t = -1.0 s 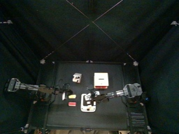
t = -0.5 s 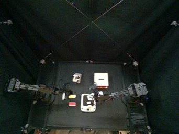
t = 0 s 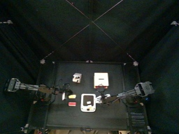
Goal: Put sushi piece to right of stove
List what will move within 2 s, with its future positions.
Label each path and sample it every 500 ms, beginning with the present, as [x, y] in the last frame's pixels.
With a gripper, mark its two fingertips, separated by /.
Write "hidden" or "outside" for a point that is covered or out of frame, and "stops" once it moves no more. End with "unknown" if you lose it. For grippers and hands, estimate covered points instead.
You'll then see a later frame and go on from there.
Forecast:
robot's right gripper: [97, 98]/[102, 97] [100, 98]/[105, 97] [99, 97]/[104, 96] [101, 97]/[105, 97] [100, 97]/[105, 96]

